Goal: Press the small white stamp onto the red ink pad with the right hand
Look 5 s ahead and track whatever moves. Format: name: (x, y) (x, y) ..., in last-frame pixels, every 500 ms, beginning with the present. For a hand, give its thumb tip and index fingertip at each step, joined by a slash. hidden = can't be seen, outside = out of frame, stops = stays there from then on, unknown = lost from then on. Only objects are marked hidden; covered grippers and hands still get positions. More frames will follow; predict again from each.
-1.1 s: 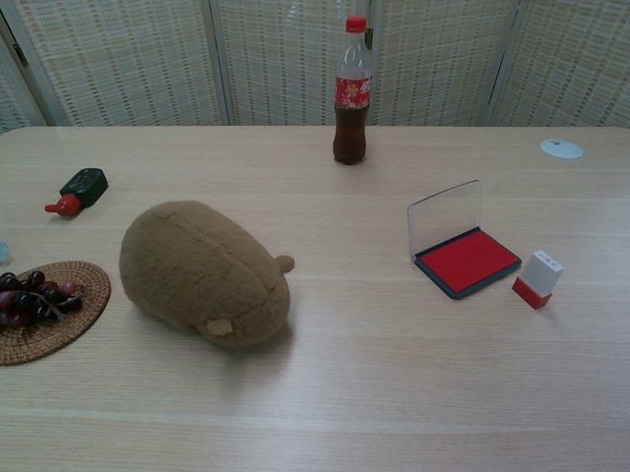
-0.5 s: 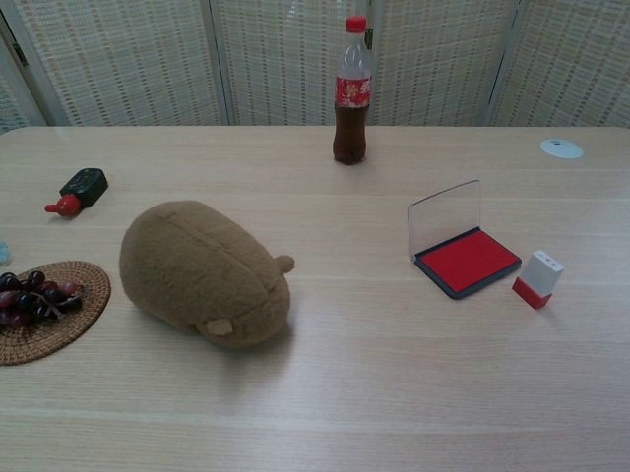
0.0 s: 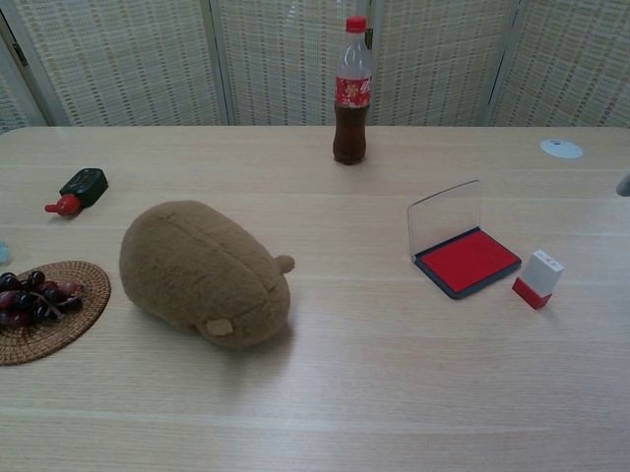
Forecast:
small white stamp with red base: (537, 279) (537, 279) (537, 279) (537, 279) (537, 279) (537, 280) (538, 278) (527, 265) (503, 251) (487, 249) (478, 249)
right robot hand: (628, 251)/(619, 193) (628, 269)/(571, 207) (589, 283)/(537, 225) (565, 288)/(524, 242) (556, 287)/(522, 246) (553, 285)/(526, 249) (551, 282)/(535, 252) (540, 270)/(526, 241) (512, 255)/(500, 227) (494, 252)/(484, 226) (484, 254)/(475, 227)

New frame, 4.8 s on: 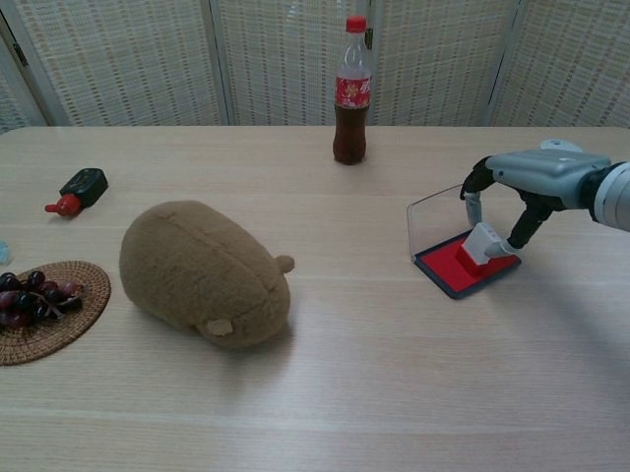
small white stamp with red base: (478, 249) (480, 248) (505, 230) (536, 269) (546, 288) stops
right robot hand: (485, 252)/(476, 226) (484, 255)/(475, 228) (512, 238)/(502, 208) (546, 277)/(533, 247) (555, 297)/(542, 266) (554, 299)/(542, 269) (557, 301)/(543, 270) (563, 299)/(531, 254) (576, 291)/(514, 209) outside outside

